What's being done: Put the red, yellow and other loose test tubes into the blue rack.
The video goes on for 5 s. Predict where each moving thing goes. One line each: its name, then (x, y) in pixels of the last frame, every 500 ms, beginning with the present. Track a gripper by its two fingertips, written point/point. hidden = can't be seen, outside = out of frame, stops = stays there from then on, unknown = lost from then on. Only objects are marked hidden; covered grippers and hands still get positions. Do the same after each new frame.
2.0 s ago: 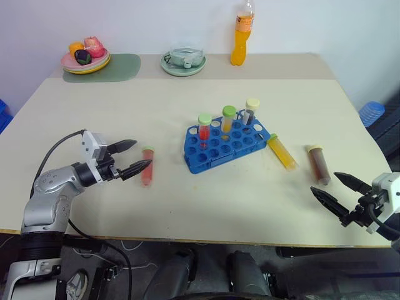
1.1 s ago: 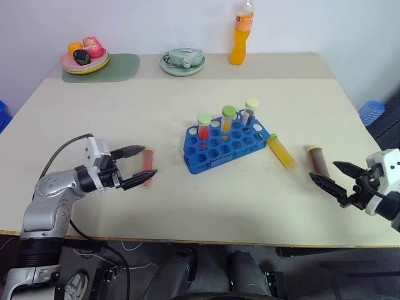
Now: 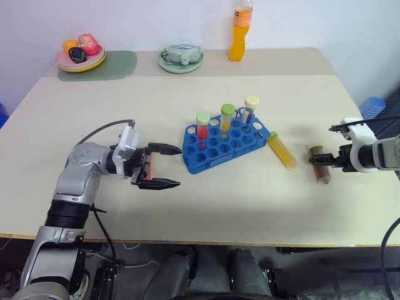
brown test tube with cream cap: (319, 165) (321, 164) (318, 160) (291, 139) (257, 114) (252, 114) (252, 114) (252, 117) (251, 125) stops
yellow test tube with green cap: (282, 152) (281, 151) (278, 149) (276, 149) (275, 149) (273, 149) stops
red test tube with light green cap: (147, 166) (146, 167) (144, 167) (143, 167) (142, 168) (140, 168) stops
blue test tube rack: (223, 141) (222, 141) (220, 141) (219, 141) (218, 140) (216, 140) stops
left gripper: (183, 152)/(181, 183) (183, 154)/(181, 184) (176, 151)/(178, 180) (167, 140)/(173, 168) (160, 130)/(169, 155) (156, 125)/(167, 149) (157, 124)/(168, 149) (157, 123)/(169, 148) (158, 124)/(169, 149) (161, 128)/(171, 153) (168, 135)/(177, 161)
right gripper: (308, 161)/(313, 157) (307, 158)/(312, 154) (304, 156)/(311, 151) (278, 136)/(289, 128) (248, 110)/(262, 102) (244, 108)/(258, 103) (245, 108)/(259, 104) (243, 111)/(259, 106) (239, 121)/(262, 110) (250, 133)/(273, 117) (264, 137)/(283, 123)

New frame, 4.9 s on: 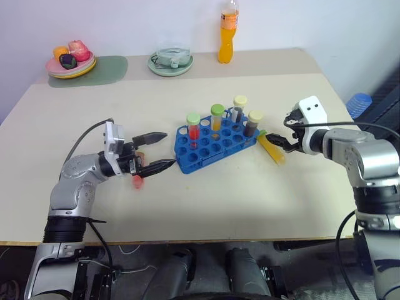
yellow test tube with green cap: (271, 148) (273, 145) (278, 146) (286, 148) (290, 174) (242, 137) (221, 126) (221, 124) (223, 125) (223, 127) (223, 134)
left gripper: (168, 134)/(177, 160) (168, 138)/(177, 163) (169, 140)/(177, 165) (168, 140)/(177, 165) (168, 140)/(177, 164) (170, 138)/(179, 163) (168, 139)/(178, 163) (166, 139)/(176, 163) (166, 138)/(176, 163) (164, 138)/(174, 162) (158, 134)/(171, 154)
right gripper: (265, 136)/(284, 121) (260, 141)/(277, 132) (260, 143)/(275, 136) (270, 145)/(280, 138) (274, 169)/(282, 161) (230, 128)/(245, 121) (210, 115)/(226, 110) (211, 113)/(227, 108) (213, 115)/(229, 111) (214, 119)/(231, 112) (208, 128)/(231, 111)

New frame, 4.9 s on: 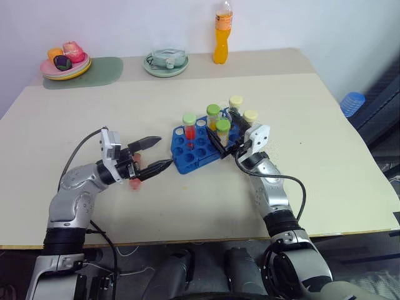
red test tube with light green cap: (136, 171) (136, 170) (137, 169) (138, 168) (140, 167) (144, 153) (147, 140) (156, 119) (185, 131) (210, 140) (210, 136)
left gripper: (162, 137)/(173, 160) (143, 119)/(161, 133) (143, 128)/(158, 140) (143, 137)/(155, 148) (143, 144)/(151, 154) (147, 134)/(154, 141) (151, 124)/(157, 128) (159, 107)/(167, 108) (187, 119)/(196, 124) (210, 128)/(220, 138) (209, 125)/(220, 134)
right gripper: (206, 126)/(229, 110) (216, 137)/(238, 116) (223, 148)/(242, 123) (229, 158)/(246, 130) (235, 165)/(249, 136) (235, 165)/(249, 136) (235, 165)/(250, 137) (236, 166)/(251, 138) (252, 171)/(268, 144) (266, 174)/(285, 148) (270, 173)/(290, 147)

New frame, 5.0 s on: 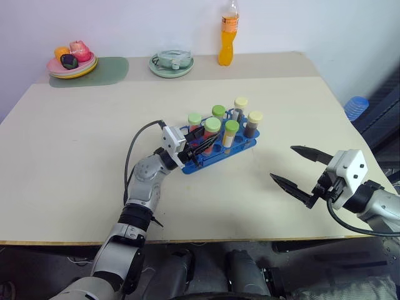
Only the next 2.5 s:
red test tube with light green cap: (210, 136) (212, 144) (210, 148) stops
left gripper: (209, 125)/(220, 134) (211, 134)/(220, 144) (211, 134)/(223, 152) (204, 135)/(217, 158) (174, 147)/(186, 165) (147, 151)/(161, 166)
right gripper: (270, 173)/(290, 147) (270, 173)/(290, 147) (270, 172)/(291, 147) (266, 171)/(287, 146) (265, 172)/(286, 150) (273, 173)/(295, 154)

